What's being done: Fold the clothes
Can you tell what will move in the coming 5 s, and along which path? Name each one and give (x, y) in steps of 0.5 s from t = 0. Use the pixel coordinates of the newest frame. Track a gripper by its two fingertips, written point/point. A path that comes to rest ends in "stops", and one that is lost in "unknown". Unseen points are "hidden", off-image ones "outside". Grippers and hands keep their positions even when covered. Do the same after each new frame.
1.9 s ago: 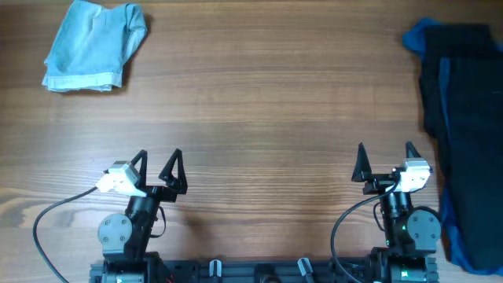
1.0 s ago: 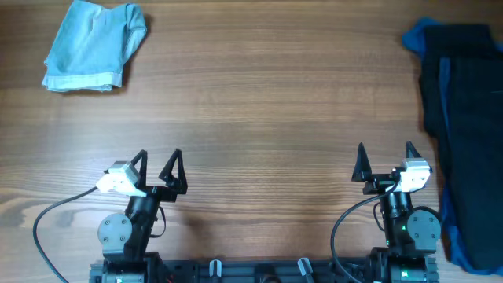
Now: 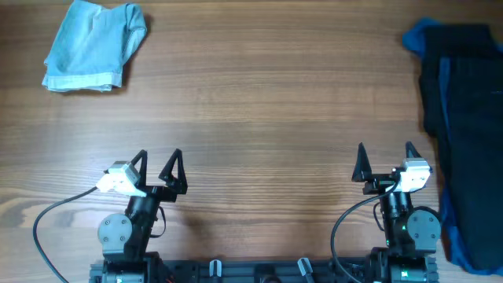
robot's right gripper: (363, 145)/(406, 143) (363, 145)/(406, 143) (363, 145)/(406, 143) (363, 145)/(406, 143) (363, 145)/(406, 143) (363, 145)/(406, 143) (363, 145)/(406, 143) (354, 147)/(394, 142) (367, 134)/(401, 124) (444, 24)/(488, 39) (454, 62)/(494, 70)

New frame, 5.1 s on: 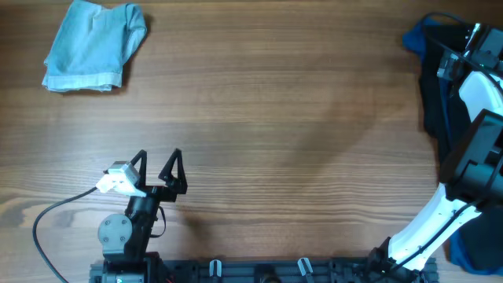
black shorts: (481, 161) (481, 161) (479, 160) (468, 154) (373, 136) (275, 148) (267, 149) stops
robot's left gripper: (148, 150)/(181, 149) (148, 150)/(181, 149) (148, 150)/(181, 149) (148, 150)/(181, 149) (148, 150)/(181, 149) (148, 150)/(181, 149) (148, 150)/(181, 149) (148, 150)/(181, 149) (171, 152)/(200, 160) (175, 141)/(205, 155) (160, 116)/(195, 112)
robot's right gripper: (455, 62)/(493, 69) (450, 73)/(489, 77) (469, 77)/(471, 78) (448, 42)/(449, 42) (268, 63)/(269, 63) (171, 141)/(186, 139) (309, 88)/(348, 95) (343, 133)/(375, 144) (342, 133)/(371, 150) (343, 130)/(370, 153) (344, 117)/(370, 139)

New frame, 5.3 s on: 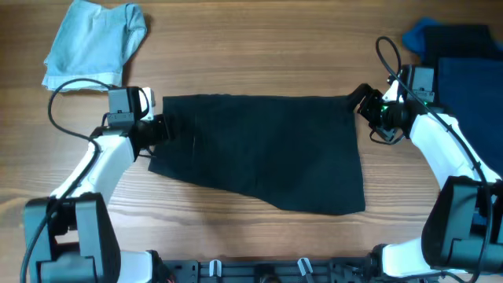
black shorts: (265, 149) (266, 149) (260, 148) (234, 140) (252, 139) (266, 140) (267, 138) (267, 138) (274, 139) (211, 78) (169, 43)
robot's left gripper: (148, 128)/(182, 123) (163, 133)/(195, 130) (182, 135)/(182, 135) (143, 116)/(143, 116) (229, 106)/(229, 106) (273, 108)/(273, 108) (204, 101)/(241, 97) (219, 123)/(245, 119) (252, 127)/(252, 127) (186, 53)/(186, 53) (147, 18)/(147, 18)

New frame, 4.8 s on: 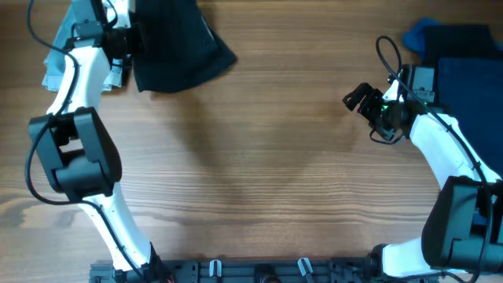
black shorts: (178, 46) (159, 40) (131, 41) (119, 42) (105, 39) (101, 40) stops
light blue denim shorts: (93, 47) (93, 47) (92, 47) (90, 48) (85, 51) stops
robot's left gripper: (156, 31)/(157, 31) (141, 13)/(141, 13) (105, 17)/(106, 17) (86, 17)/(86, 17) (62, 11)/(64, 10) (20, 38)/(42, 31) (71, 43)/(71, 43) outside (73, 34)/(77, 32) outside (98, 2)/outside

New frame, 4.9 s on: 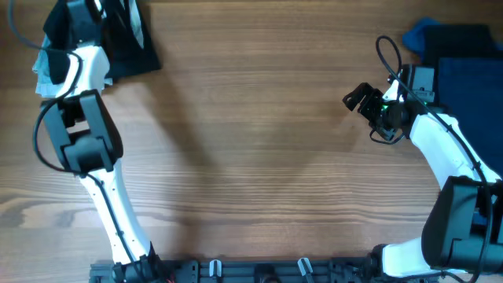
robot's left gripper: (107, 18)/(122, 14) (93, 3)/outside (50, 1)/outside (46, 30)/(80, 19) (102, 4)/outside (71, 137)/(142, 157) (135, 140)/(186, 149) (141, 143)/(190, 152) stops
robot's right gripper: (346, 101)/(371, 122) (346, 101)/(371, 122) (346, 101)/(371, 122) (346, 101)/(371, 122) (346, 101)/(371, 122) (342, 103)/(367, 124) (371, 120)/(407, 131) (381, 153)/(421, 162) (383, 154)/(424, 164) (356, 155)/(398, 147) (349, 149)/(390, 139)

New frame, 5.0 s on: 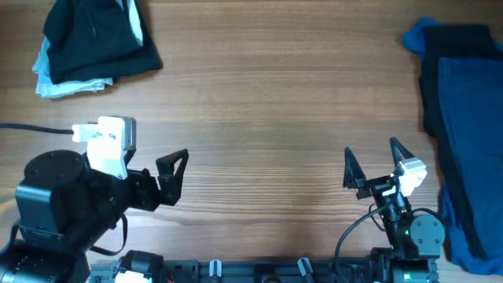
robot's left gripper: (141, 143)/(190, 152) (141, 143)/(190, 152) (141, 143)/(190, 152) (140, 149)/(190, 158) (157, 141)/(200, 156) (158, 141)/(199, 155) (147, 142)/(188, 150) (139, 147)/(180, 149) stops

